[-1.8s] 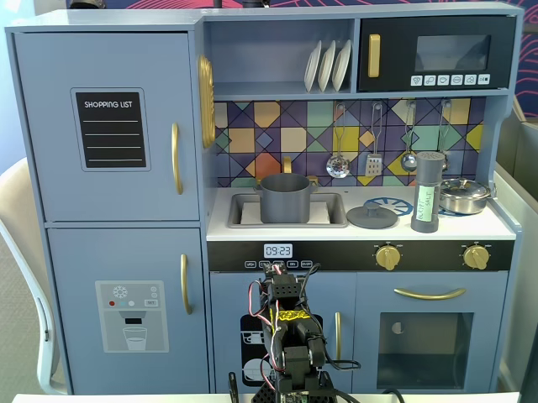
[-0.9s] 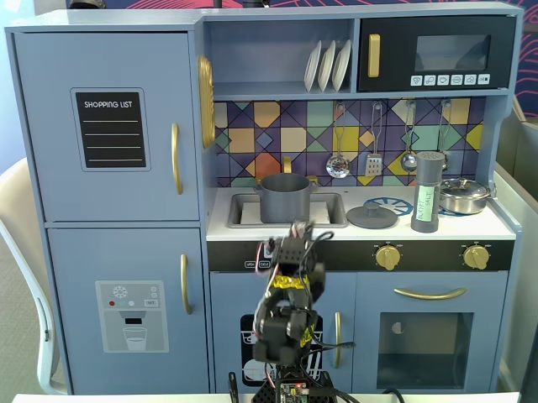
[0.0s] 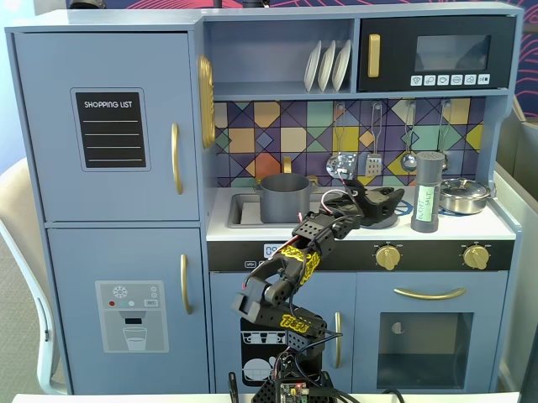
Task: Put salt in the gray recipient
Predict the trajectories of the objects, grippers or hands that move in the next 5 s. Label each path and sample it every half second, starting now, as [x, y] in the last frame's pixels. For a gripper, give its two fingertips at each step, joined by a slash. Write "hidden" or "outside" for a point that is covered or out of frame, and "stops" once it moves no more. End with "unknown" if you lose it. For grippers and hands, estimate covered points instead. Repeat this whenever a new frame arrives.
gray salt shaker with green label: [427, 192] [427, 192] [427, 192] [427, 192] [427, 192] [428, 192] [391, 171] [343, 146] [296, 121] [279, 125] [262, 129]
black robot gripper: [393, 188]/[403, 190] [390, 189]/[419, 196] [399, 188]/[431, 196] [408, 187]/[443, 195] [416, 186]/[452, 194] [419, 184]/[449, 189] [382, 161]/[406, 172] [335, 133]/[355, 153] [288, 105]/[303, 133] [279, 108]/[277, 134] [270, 112]/[251, 135]

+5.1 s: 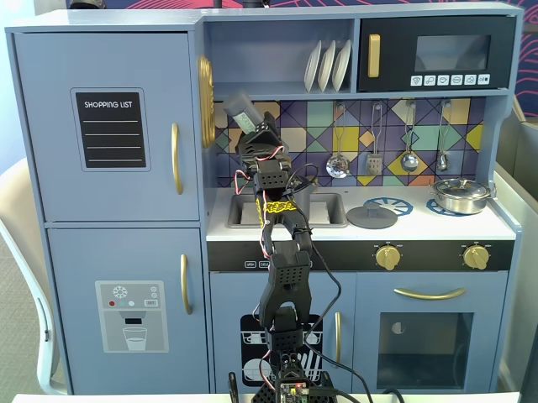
gray salt shaker with green label: [258, 130] [260, 132] [266, 136] [274, 142] [265, 130] [274, 143] [264, 136] [295, 129] [369, 134] [412, 165] [426, 192]
black robot gripper: [268, 113]/[245, 135] [272, 117]/[248, 137] [280, 123]/[254, 141] [286, 130]/[261, 147] [277, 116]/[253, 136] [287, 129]/[261, 149] [278, 120]/[253, 142] [300, 108]/[289, 139] [362, 132]/[381, 147] [402, 161]/[430, 166] [416, 185]/[444, 190]

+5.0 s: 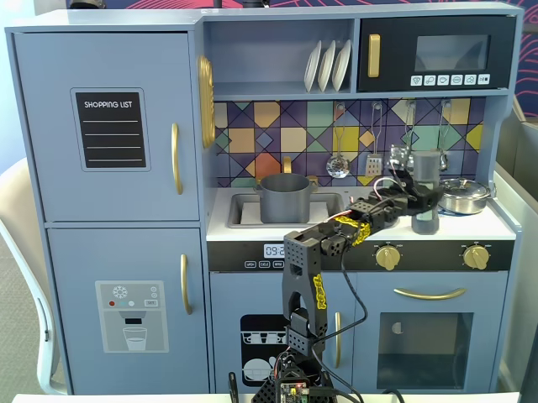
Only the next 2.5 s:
black robot gripper: [416, 185]/[444, 190] [419, 183]/[448, 188] [415, 187]/[452, 196] [344, 220]/[362, 225] [282, 281]/[290, 281] [287, 300]/[293, 300]

